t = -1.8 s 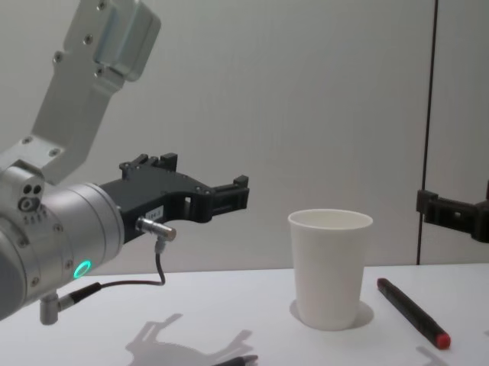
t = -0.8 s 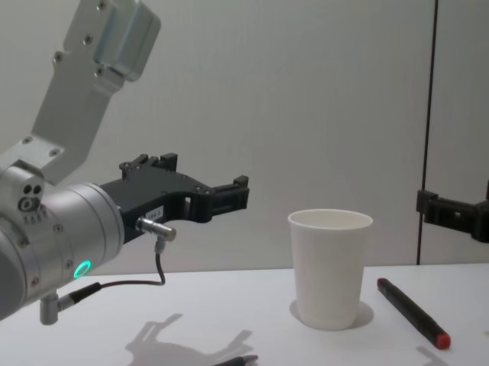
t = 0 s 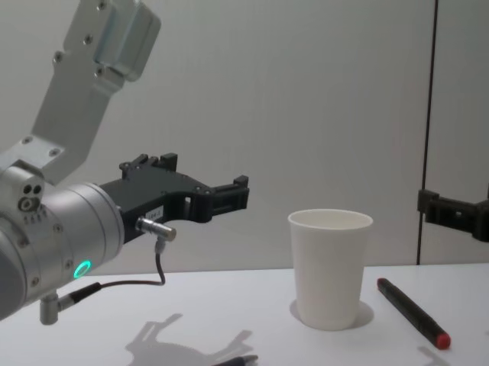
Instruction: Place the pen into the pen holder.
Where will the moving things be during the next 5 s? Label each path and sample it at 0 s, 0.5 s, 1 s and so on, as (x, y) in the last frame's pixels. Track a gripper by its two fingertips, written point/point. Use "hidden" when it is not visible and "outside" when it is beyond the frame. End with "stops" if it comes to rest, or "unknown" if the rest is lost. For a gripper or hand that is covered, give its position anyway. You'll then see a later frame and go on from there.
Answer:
right gripper: (423, 201)/(487, 188) (442, 197)/(487, 185) (468, 199)/(487, 189) (455, 205)/(487, 196) (442, 215)/(487, 207) (427, 239)/(486, 232) (410, 260)/(471, 253) (397, 283)/(456, 275) (386, 296)/(444, 287) (376, 304)/(434, 296) (371, 311)/(429, 303)

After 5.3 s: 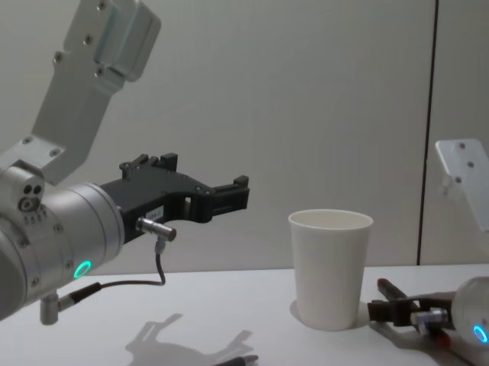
black marker with red ends: (413, 313) (413, 313) (413, 313) (414, 313) (416, 311) (411, 281) (411, 229) (406, 166) (382, 125) (349, 108) (326, 122)
right gripper: (371, 312)/(427, 303) (377, 311)/(421, 305) (382, 310)/(419, 305) (390, 309)/(418, 305) (399, 307)/(416, 304) (394, 280)/(413, 274) (397, 227)/(416, 220) (394, 165)/(415, 157) (372, 124)/(392, 115) (341, 106)/(360, 98) (317, 122)/(335, 113)

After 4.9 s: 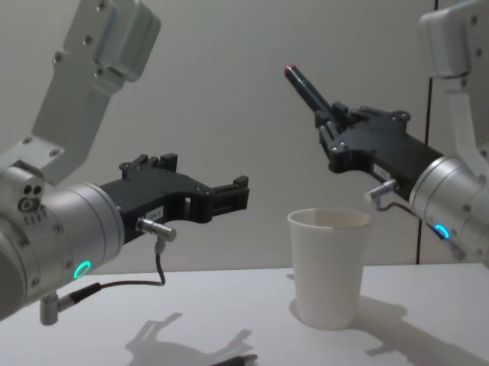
black marker with red ends: (329, 119) (313, 133) (305, 163) (308, 235) (318, 244) (306, 246) stops
white paper cup: (329, 268) (329, 268) (328, 268) (322, 266) stops
right gripper: (320, 119)/(338, 110) (304, 133)/(322, 124) (294, 147)/(314, 137) (284, 156)/(315, 140) (276, 162)/(328, 135) (294, 156)/(352, 128) (325, 157)/(387, 133) (357, 161)/(422, 141) (394, 178)/(462, 163) (417, 196)/(485, 183) (421, 200)/(487, 188)

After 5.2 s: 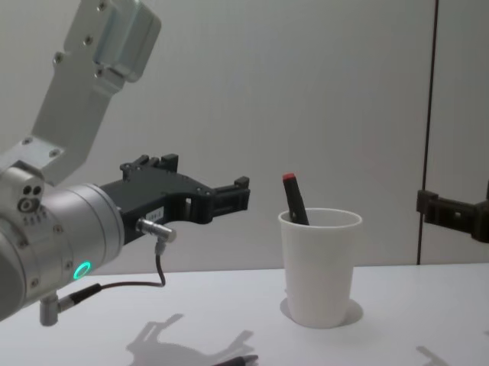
left gripper: (173, 163)/(244, 187) (167, 173)/(238, 196) (150, 196)/(218, 221) (140, 226)/(204, 257) (141, 261)/(200, 298) (143, 298)/(199, 339) (141, 328)/(195, 364) (140, 343)/(194, 364) (140, 358)/(193, 364) (141, 363)/(194, 364) (143, 364)/(195, 364)

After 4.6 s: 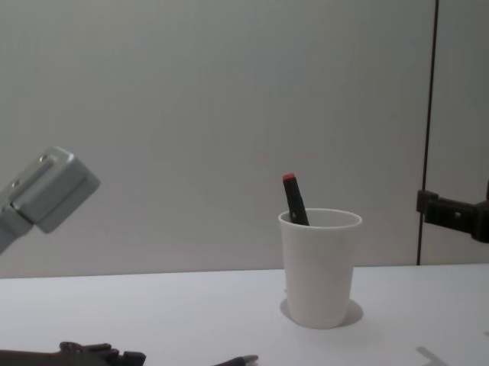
black and silver ballpoint pen: (186, 364) (186, 364) (186, 364) (184, 364) (181, 364) (179, 364) (173, 284) (202, 205) (236, 136) (298, 121) (344, 119)
left gripper: (141, 364)/(194, 364) (143, 364)/(195, 364) (150, 364)/(189, 364) (163, 364)/(180, 364) (167, 364)/(176, 364) (162, 364)/(174, 364) (159, 283)/(171, 290) (185, 205)/(199, 211) (217, 138)/(233, 143) (277, 124)/(293, 129) (321, 124)/(338, 129)

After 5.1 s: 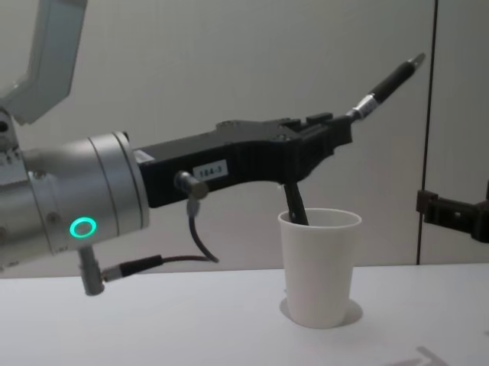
black and silver ballpoint pen: (352, 120) (364, 122) (372, 123) stops
left gripper: (329, 125)/(346, 130) (342, 126)/(359, 132) (350, 127)/(368, 134) stops
right gripper: (421, 201)/(487, 188) (424, 193)/(487, 181) (432, 181)/(487, 172) (452, 146)/(487, 155) (476, 87)/(487, 131) (473, 42)/(476, 113) (450, 14)/(456, 100) (428, 20)/(439, 103) (409, 30)/(424, 110) (390, 41)/(410, 119) (392, 50)/(415, 125)

